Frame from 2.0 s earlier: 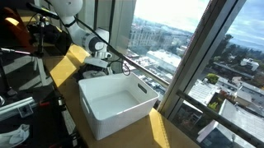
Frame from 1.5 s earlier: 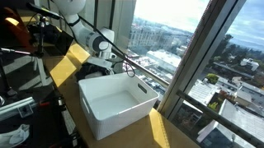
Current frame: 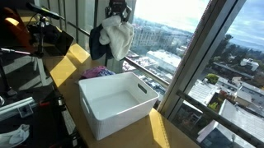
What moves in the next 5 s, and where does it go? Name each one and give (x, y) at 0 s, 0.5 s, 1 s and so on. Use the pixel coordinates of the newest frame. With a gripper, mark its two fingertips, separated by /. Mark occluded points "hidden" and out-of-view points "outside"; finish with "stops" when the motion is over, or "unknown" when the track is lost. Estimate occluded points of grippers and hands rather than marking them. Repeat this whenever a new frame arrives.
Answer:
white plastic basket: (117, 104) (117, 104) (117, 104) (117, 108) (118, 111) stops
white towel: (118, 37) (117, 69) (116, 100) (116, 117) (117, 127) stops
dark teal garment: (100, 43) (101, 70) (101, 97) (105, 108) (109, 114) (111, 111) stops
gripper: (120, 28)/(120, 28) (135, 62)/(135, 62) (122, 96)/(122, 96) (116, 116)/(116, 116) (119, 132)/(119, 132) (127, 110)/(119, 108) (126, 61)/(111, 60) (105, 50)/(93, 49) (107, 68)/(95, 68) (104, 84)/(92, 83) (104, 89)/(96, 88)

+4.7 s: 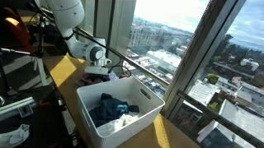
magenta cloth: (92, 77) (93, 77) (95, 75) (99, 70) (111, 60) (132, 46) (139, 44) (144, 35) (146, 20) (143, 12) (142, 11)
purple patterned garment: (108, 78) (110, 80) (112, 80) (114, 73) (125, 63) (147, 53) (156, 52) (163, 44) (170, 31) (175, 22) (176, 20)
red and green plush toy: (123, 78) (123, 78) (124, 78) (124, 79) (125, 79) (125, 80) hidden hidden (139, 78) (145, 82) (150, 85)
pale pink garment: (89, 83) hidden hidden (99, 83) stops
gripper: (104, 85)/(93, 85) (105, 91)/(101, 90) (110, 84)/(110, 84) (110, 68)/(110, 68) (126, 46)/(126, 46) (154, 32)/(154, 32) (165, 32)/(165, 32) (171, 24)/(171, 24) outside outside outside

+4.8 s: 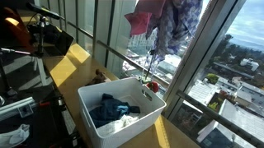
magenta cloth: (143, 12) (141, 9) (139, 7) (137, 5) (132, 12) (122, 44) (111, 82) (105, 102) stops
purple patterned garment: (177, 21) (176, 19) (174, 17) (173, 15) (165, 22) (148, 52) (136, 88) (129, 108) stops
red and green plush toy: (151, 85) (150, 84) (149, 84) (145, 85) (133, 95) (131, 107) hidden hidden hidden hidden hidden
gripper: outside outside outside outside outside (152, 25)/(152, 25) (135, 56)/(131, 56) (139, 39)/(124, 41) (109, 36)/(94, 37) (107, 63)/(94, 64) (107, 78)/(95, 79)

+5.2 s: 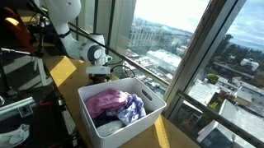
purple patterned garment: (129, 108) (129, 108) (131, 109) (131, 109) (131, 109) (131, 109) hidden hidden hidden (130, 113) (130, 113)
brown plush toy: (99, 79) hidden hidden hidden (104, 81) (105, 57) (112, 66) (119, 77) (120, 87) (108, 86) (101, 94)
pale pink garment: (100, 83) hidden hidden hidden (106, 87) (109, 72) (118, 84) (128, 98) (133, 108) (128, 105) (124, 107)
gripper: (107, 83)/(95, 83) (108, 89)/(97, 89) (108, 91)/(99, 90) (109, 92)/(106, 92) (110, 83)/(110, 83) (112, 61)/(112, 61) (141, 51)/(141, 51) (155, 78)/(155, 78) (132, 93)/(132, 93) (119, 91)/(119, 91) (109, 96)/(109, 96)

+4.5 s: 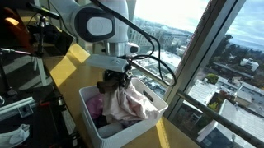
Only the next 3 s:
brown plush toy: (108, 86) (100, 94) (99, 105) (99, 110) (108, 96) (108, 91) (108, 91)
pale pink garment: (127, 105) (123, 107) (121, 111) (121, 112) (122, 110) stops
gripper: (118, 91)/(118, 91) (108, 97)/(108, 97) (106, 111)/(106, 111) (105, 118)/(104, 117) (121, 102)/(111, 98) (144, 69)/(126, 67) (145, 66)/(128, 64)

